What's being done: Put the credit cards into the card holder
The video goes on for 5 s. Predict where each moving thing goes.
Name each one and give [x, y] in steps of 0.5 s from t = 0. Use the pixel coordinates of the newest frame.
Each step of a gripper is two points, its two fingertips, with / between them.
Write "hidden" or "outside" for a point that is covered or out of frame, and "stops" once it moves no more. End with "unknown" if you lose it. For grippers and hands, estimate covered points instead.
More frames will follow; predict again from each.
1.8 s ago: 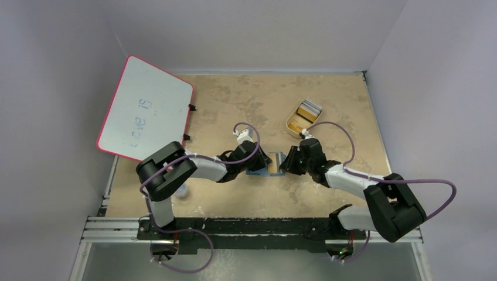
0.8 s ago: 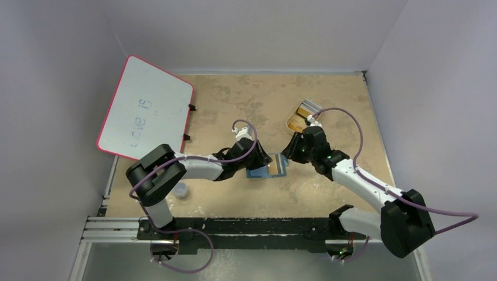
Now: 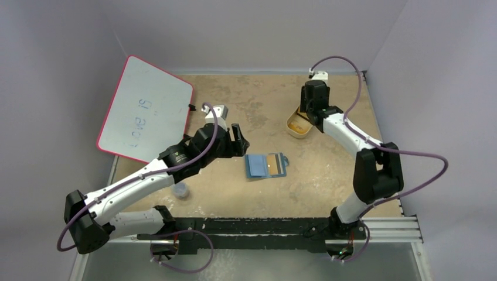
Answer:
gold card with black stripe: [304, 116] hidden hidden hidden hidden [275, 109] [271, 125] [268, 147] [270, 156] [273, 159] [273, 162]
robot's left gripper: [231, 143]/[248, 143] [221, 148]/[239, 151] [213, 143]/[231, 145] [210, 142]/[229, 144] [211, 142]/[230, 145] [212, 143]/[231, 144] [223, 151]/[238, 149] [246, 159]/[248, 158] [247, 168]/[248, 168] stops
robot's right gripper: [307, 104]/[319, 104] [301, 106]/[313, 99] [304, 113]/[314, 104] [309, 109]/[313, 105] [310, 107]/[310, 107] [291, 106]/[291, 106] [270, 121]/[270, 121] [270, 149]/[270, 149] [272, 155]/[272, 155] [273, 156]/[273, 156] [274, 160]/[274, 160]

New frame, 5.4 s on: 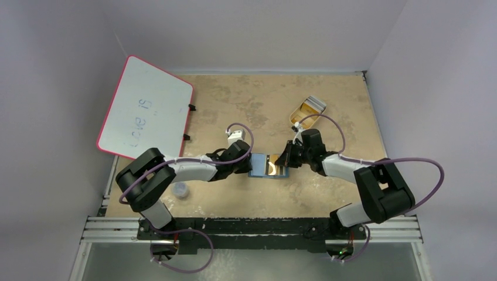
gold card with black stripe: [273, 165] [272, 165] [270, 165] [269, 165] [269, 165] [268, 164] [264, 164] [261, 164] [258, 165] stops
robot's right gripper: [275, 163]/[275, 163] [274, 162]/[274, 162] [270, 161]/[272, 162] [273, 159]/[278, 160] [271, 159]/[276, 161] [267, 161]/[272, 162] [263, 163]/[266, 164] stops

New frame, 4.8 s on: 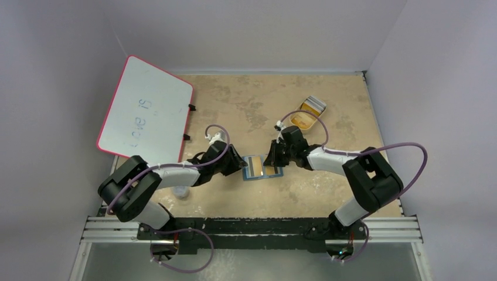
robot's left gripper: [240, 167]/[247, 164] [243, 162]/[250, 159] [243, 162]/[250, 158] [246, 162]/[253, 159] [248, 162]/[255, 158] [248, 163]/[255, 159] [251, 163]/[258, 159] [253, 162]/[255, 161] [250, 159]/[251, 159] [245, 160]/[246, 160] [252, 160]/[258, 158]

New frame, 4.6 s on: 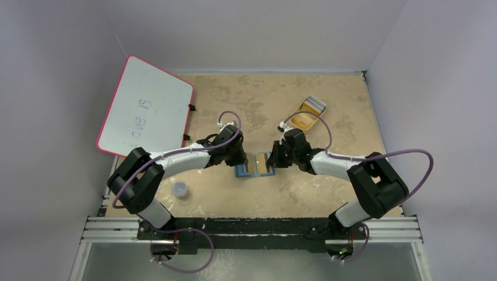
gold card with black stripe: [251, 163] [257, 161] [262, 160] [264, 160] stops
robot's left gripper: [245, 162]/[247, 161] [255, 158]/[260, 156] [257, 158]/[264, 156] [260, 156]/[267, 154] [263, 154]/[270, 152] [261, 155]/[271, 152] [245, 149]/[258, 146] [234, 166]/[248, 163] stops
robot's right gripper: [267, 163]/[268, 163] [271, 159]/[273, 159] [289, 128]/[293, 128] [299, 112]/[306, 112] [300, 108]/[312, 106] [305, 109]/[316, 105] [309, 109]/[320, 103] [312, 108]/[321, 103] [316, 107]/[322, 104] [319, 103]/[321, 101] [311, 106]/[320, 101]

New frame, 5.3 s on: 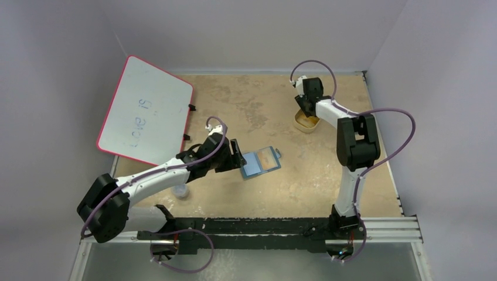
tan oval card tray: [311, 114] [313, 113] [314, 113] [315, 112] [315, 112] [317, 108] [320, 105] [322, 104] stops
gold card with black stripe: hidden hidden hidden [315, 111] [316, 110] [318, 107] [322, 103] [325, 100] [320, 97] [283, 110] [263, 132]
robot's right gripper: [312, 110]/[320, 105] [319, 104]/[322, 103] [319, 102]/[319, 102] [310, 107]/[323, 97] [313, 108]/[327, 95] [314, 107]/[327, 94] [323, 100]/[330, 94] [330, 95]/[334, 92] [322, 92]/[322, 92] [282, 99]/[282, 99] [267, 131]/[267, 131]

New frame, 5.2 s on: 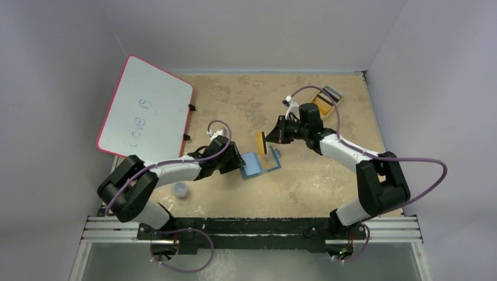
blue card holder: [259, 162] [260, 163] [260, 165] [259, 166] [259, 166] [259, 167] [258, 167] [257, 168] [257, 172] [258, 177] [258, 179]
gold card with black stripe: [267, 159] [269, 160] [269, 162] [269, 164] [268, 165] [268, 166] [267, 166] [265, 167] [265, 170] [266, 176] [266, 178]
gold card with black stripe: [261, 143] [262, 150] [263, 157] [262, 162] [258, 164] [253, 166] [251, 166] [249, 167] [249, 172] [249, 177] [249, 178]
robot's left gripper: [235, 167]/[245, 163] [240, 166]/[245, 164] [240, 167]/[240, 167] [239, 167]/[240, 167] [239, 167]/[240, 167] [238, 168]/[239, 168] [239, 166]/[240, 166] [238, 167]/[239, 167] [237, 171]/[238, 171] [237, 177]/[238, 177] [238, 175]/[239, 175]
robot's right gripper: [265, 138]/[265, 138] [265, 146]/[265, 146] [266, 150]/[266, 150] [267, 158]/[267, 158] [262, 160]/[262, 160] [254, 164]/[256, 164] [256, 159]/[259, 160] [252, 165]/[255, 165] [253, 143]/[259, 142] [296, 92]/[310, 89] [319, 109]/[335, 101]

